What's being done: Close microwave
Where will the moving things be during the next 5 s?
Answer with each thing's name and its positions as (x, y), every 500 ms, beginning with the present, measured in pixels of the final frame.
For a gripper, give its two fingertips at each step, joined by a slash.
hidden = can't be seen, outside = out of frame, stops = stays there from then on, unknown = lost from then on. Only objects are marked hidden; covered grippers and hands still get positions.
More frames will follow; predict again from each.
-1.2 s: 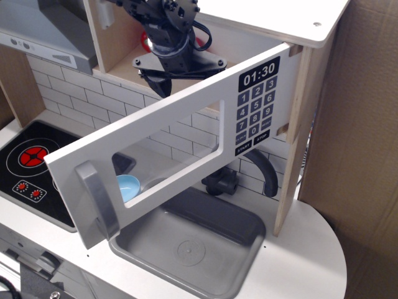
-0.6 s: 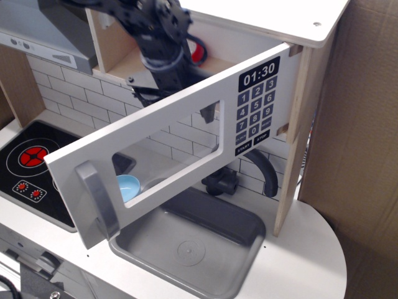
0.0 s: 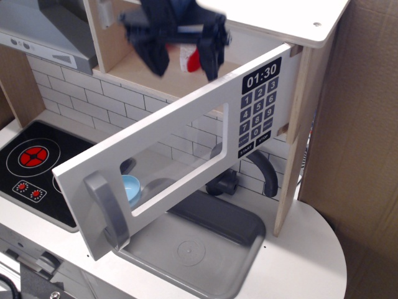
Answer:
white microwave door: (185, 148) (185, 148) (185, 148) (182, 144) (174, 124) (169, 105) (169, 103) (169, 99) (172, 88) (180, 69) (187, 59)
black robot gripper: (160, 76)/(212, 80) (169, 30)/(218, 39) (202, 60)/(253, 73) (198, 77)/(246, 97) (156, 72)/(198, 101) (127, 65)/(180, 90) (135, 98)/(197, 112) (153, 131)/(208, 140) (159, 121)/(208, 131) (154, 101)/(198, 111) (154, 88)/(197, 98)

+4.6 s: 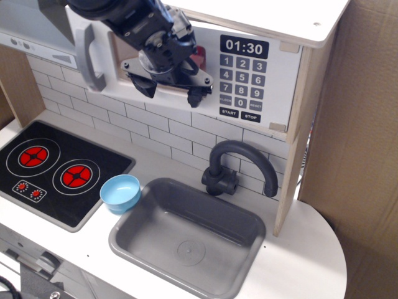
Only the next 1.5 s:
white microwave door: (182, 67) (187, 59) stops
black robot gripper: (151, 98)/(194, 107) (154, 90)/(197, 100) (155, 102)/(201, 110) (156, 111)/(204, 118)

